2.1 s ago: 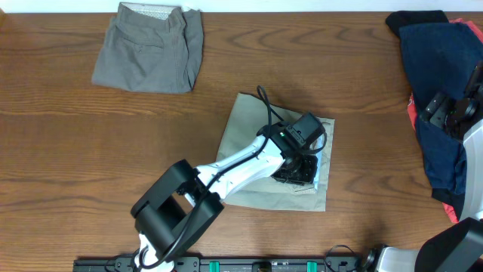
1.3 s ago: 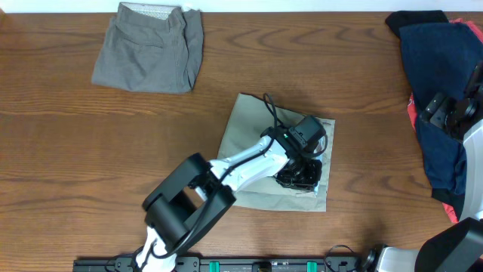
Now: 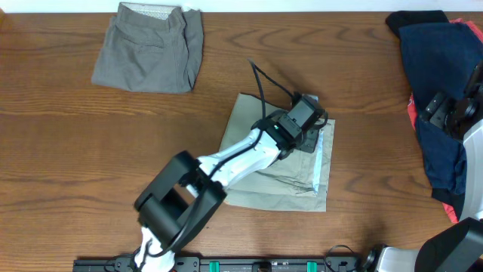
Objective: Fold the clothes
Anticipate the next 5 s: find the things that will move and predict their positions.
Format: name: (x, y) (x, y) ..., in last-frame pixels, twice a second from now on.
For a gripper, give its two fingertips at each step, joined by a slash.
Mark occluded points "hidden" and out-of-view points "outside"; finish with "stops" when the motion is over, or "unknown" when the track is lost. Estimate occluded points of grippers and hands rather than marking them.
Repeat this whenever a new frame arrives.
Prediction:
robot's left gripper: (310, 134)/(311, 135) (306, 147)/(307, 147) (291, 164)/(292, 164) (305, 195)/(306, 195) (317, 201)/(318, 201) (322, 188)/(323, 188) (222, 120)/(252, 117) (196, 120)/(224, 113) (211, 133)/(236, 127) (235, 139)/(251, 137) (240, 144)/(241, 144)

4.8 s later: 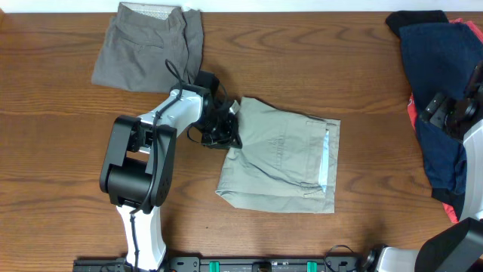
folded khaki shorts: (282, 159) (261, 148) (234, 97) (205, 60) (185, 46) (177, 41) (175, 41) (172, 42) (168, 44) (163, 46) (159, 48)
robot's left gripper: (241, 143)/(243, 143) (228, 126)/(228, 126) (208, 60)/(209, 60) (185, 24)/(186, 24) (178, 20)/(179, 20) (169, 7)/(170, 7) (168, 8)/(169, 8) (147, 15)/(148, 14) (137, 9)/(138, 9) (127, 16)/(129, 16) (108, 24)/(119, 23)

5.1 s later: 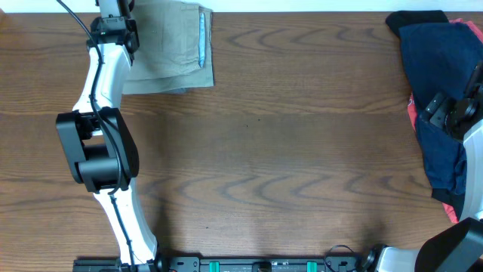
robot's left gripper: (111, 25)/(121, 24) (129, 47)/(139, 46) (131, 64)/(140, 62) (131, 52)/(132, 52) (139, 52)/(140, 52) (143, 68)/(144, 68) (115, 66)/(139, 57) (131, 100)/(160, 92) (135, 159)/(173, 156) (138, 193)/(176, 182) (148, 161)/(185, 158)

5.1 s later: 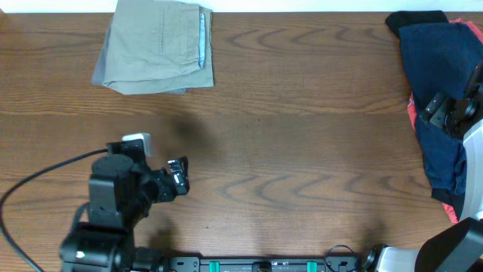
robot's left gripper: (151, 157)/(188, 156) (156, 151)/(189, 157) (145, 149)/(180, 154) stops
robot's right gripper: (436, 113)/(476, 135) (436, 113)/(476, 135) (436, 113)/(476, 135) (436, 113)/(476, 135) (436, 113)/(476, 135) (436, 113)/(476, 135) (439, 111)/(480, 133) (397, 102)/(446, 117) (377, 144)/(422, 154) (350, 146)/(389, 145) (347, 149)/(386, 146)

